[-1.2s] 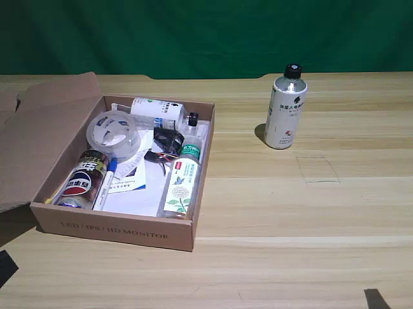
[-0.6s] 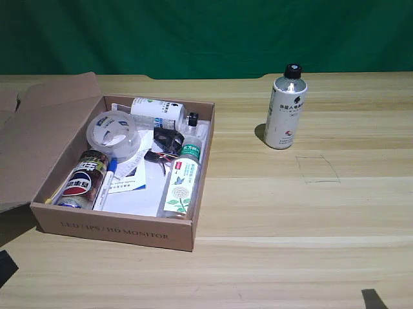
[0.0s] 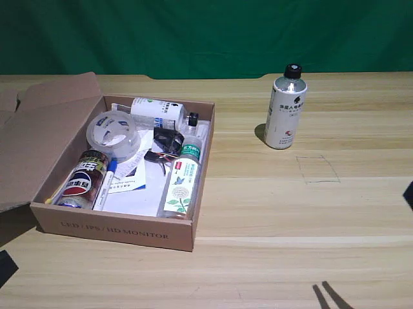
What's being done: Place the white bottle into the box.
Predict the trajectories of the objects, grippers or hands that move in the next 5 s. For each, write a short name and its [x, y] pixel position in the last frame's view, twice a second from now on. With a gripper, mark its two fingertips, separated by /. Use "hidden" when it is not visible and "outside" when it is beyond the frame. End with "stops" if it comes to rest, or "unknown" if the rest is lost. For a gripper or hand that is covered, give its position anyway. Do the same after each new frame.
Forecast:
white bottle with black cap: [285, 109] [285, 109] [285, 109] [285, 109] [285, 109] [285, 109] [285, 109] [285, 109] [285, 106] [281, 97] [233, 90]
gripper: outside [373, 149]/outside [331, 123]/[375, 117] [289, 122]/[327, 120] [272, 110]/[307, 109] [266, 109]/[300, 109] [269, 118]/[302, 118] [267, 116]/[299, 116] [270, 119]/[297, 120] [269, 105]/[295, 105] [207, 87]/[235, 85]

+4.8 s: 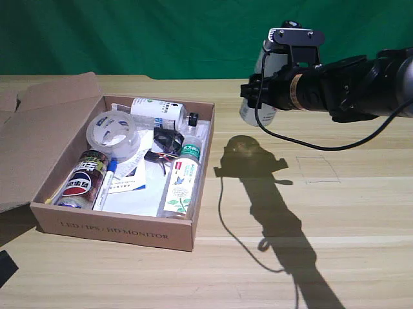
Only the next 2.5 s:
white bottle with black cap: [270, 78] [156, 114] [125, 136] [118, 168] [117, 172] [116, 173]
gripper: [248, 91]/[275, 90] [132, 133]/[162, 123] [106, 160]/[133, 149] [98, 157]/[134, 143] [98, 68]/[129, 59] outside

